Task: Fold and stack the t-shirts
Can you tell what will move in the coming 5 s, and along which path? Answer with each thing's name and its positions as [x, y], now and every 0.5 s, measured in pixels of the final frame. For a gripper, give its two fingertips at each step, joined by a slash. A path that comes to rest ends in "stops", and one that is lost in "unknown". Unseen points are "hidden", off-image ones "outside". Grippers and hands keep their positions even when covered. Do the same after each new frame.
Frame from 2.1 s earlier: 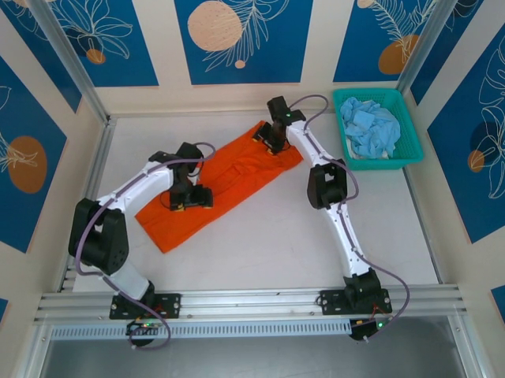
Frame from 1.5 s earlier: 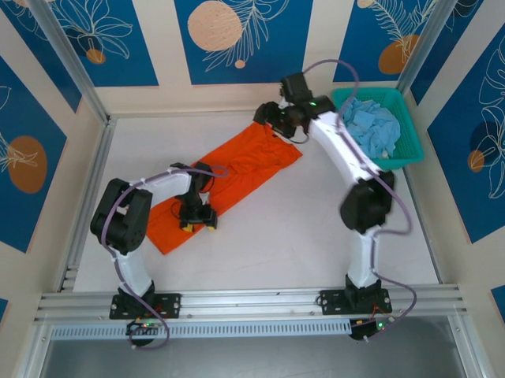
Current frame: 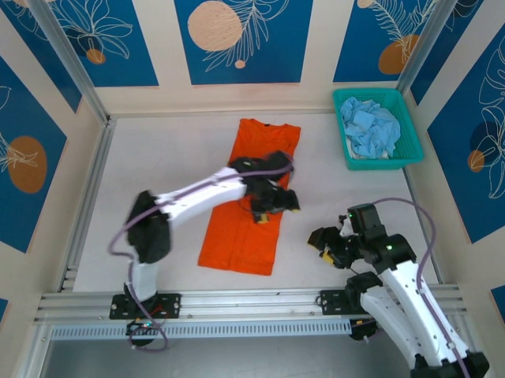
orange t-shirt: [251, 198] [251, 198] [251, 198] [251, 198] [251, 199] [252, 199] [252, 199] [254, 201] [259, 203] [263, 183] [264, 177]
robot's left gripper: [269, 219]/[293, 212] [185, 253]/[200, 245] [194, 255]/[206, 249] [195, 257]/[206, 252] [196, 258]/[203, 255] [197, 258]/[207, 255] [200, 260]/[207, 259] [207, 262]/[207, 262] [215, 258]/[215, 258] [230, 199]/[230, 199] [234, 179]/[234, 179]
robot's right gripper: [309, 242]/[321, 253] [274, 271]/[288, 277] [259, 263]/[271, 269] [264, 267]/[278, 273] [269, 270]/[278, 275] [266, 270]/[276, 274] [266, 269]/[272, 272] [273, 271]/[274, 272] [282, 274]/[282, 275] [296, 215]/[297, 215] [294, 181]/[294, 182]

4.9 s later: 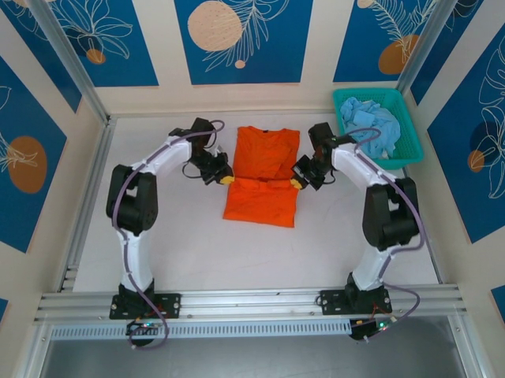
orange t-shirt: [264, 177] [264, 176] [264, 176] [262, 179] [254, 197] [250, 213] [255, 216] stops
robot's left gripper: [232, 181]/[232, 181] [226, 178]/[231, 174] [230, 176]/[235, 173] [239, 213]/[243, 212] [230, 245]/[235, 244] [206, 261]/[215, 260] [227, 239]/[236, 237] [229, 236]/[241, 235] [236, 236]/[248, 237] [246, 224]/[259, 225] [229, 221]/[241, 220]
robot's right gripper: [294, 184]/[295, 184] [291, 176]/[296, 180] [284, 189]/[289, 193] [272, 217]/[275, 219] [269, 243]/[271, 244] [278, 255]/[285, 259] [288, 241]/[291, 243] [282, 221]/[285, 222] [277, 207]/[280, 209] [279, 200]/[284, 204] [282, 213]/[287, 216]

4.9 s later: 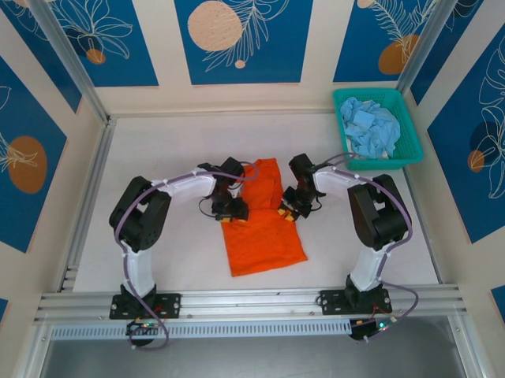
orange t-shirt: [257, 217] [256, 217] [256, 217] [256, 217] [256, 218] [256, 219] [257, 219] [254, 225] [251, 225] [249, 217] [247, 209]
robot's left gripper: [230, 221]/[243, 221] [215, 215]/[233, 214] [214, 260]/[229, 255] [226, 274]/[238, 267] [226, 276]/[235, 271] [227, 277]/[235, 273] [231, 277]/[233, 275] [220, 273]/[220, 273] [210, 278]/[210, 278] [204, 240]/[204, 240] [212, 187]/[212, 187]
robot's right gripper: [282, 213]/[287, 217] [283, 208]/[294, 217] [296, 246]/[309, 254] [297, 251]/[308, 258] [300, 257]/[308, 262] [303, 259]/[304, 260] [302, 261]/[303, 261] [297, 268]/[298, 269] [293, 283]/[294, 283] [287, 253]/[287, 253] [287, 197]/[288, 198]

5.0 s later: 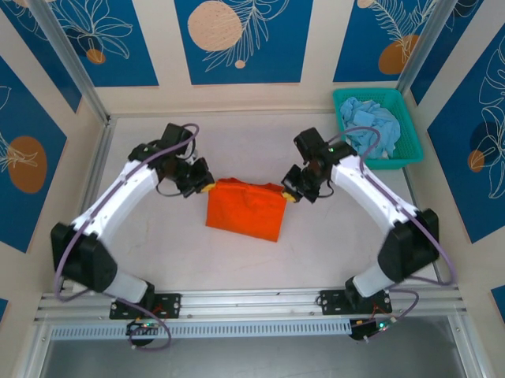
orange t-shirt: [247, 209] [251, 204] [251, 204] [243, 213] [241, 215] [241, 214] [240, 214] [236, 213] [225, 216] [220, 214] [220, 213]
robot's left gripper: [212, 186]/[212, 186] [214, 154]/[228, 144] [225, 193]/[239, 186] [216, 235]/[228, 231] [206, 196]/[220, 192] [204, 184]/[220, 181] [212, 189]/[214, 189] [205, 178]/[205, 178] [182, 191]/[191, 188] [186, 194]/[201, 189] [185, 216]/[207, 210]
robot's right gripper: [287, 197]/[288, 197] [288, 170]/[301, 183] [270, 202]/[279, 209] [261, 234]/[269, 239] [269, 204]/[273, 207] [268, 190]/[270, 191] [267, 190]/[269, 191] [262, 190]/[266, 193] [256, 187]/[266, 194] [238, 210]/[246, 214] [233, 233]/[245, 239]

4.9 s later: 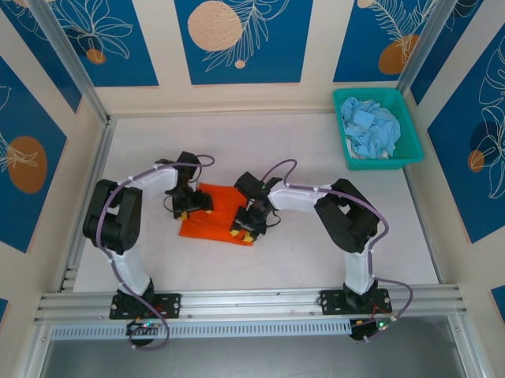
orange t-shirt: [221, 214] [218, 209] [215, 206] [193, 183] [173, 164] [164, 160] [160, 156] [149, 145] [145, 147] stops
robot's left gripper: [187, 217]/[207, 213] [177, 196]/[201, 190] [212, 205]/[239, 206] [185, 186]/[209, 184] [166, 158]/[187, 155] [158, 165]/[175, 154] [163, 183]/[177, 170] [141, 170]/[159, 162] [128, 164]/[153, 159] [154, 183]/[182, 174] [134, 188]/[163, 183]
robot's right gripper: [235, 234]/[244, 239] [240, 212]/[257, 218] [277, 203]/[292, 211] [298, 197]/[314, 205] [307, 186]/[324, 195] [294, 177]/[311, 186] [288, 174]/[304, 183] [286, 177]/[303, 186] [290, 167]/[309, 177] [326, 190]/[355, 197] [331, 203]/[358, 208]

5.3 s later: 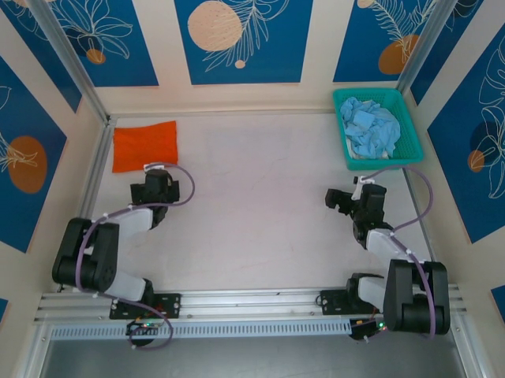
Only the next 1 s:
robot's left gripper: [141, 187]/[169, 185] [144, 180]/[171, 179] [149, 181]/[177, 182]
robot's right gripper: [333, 191]/[359, 197] [334, 178]/[358, 182] [316, 178]/[341, 177]

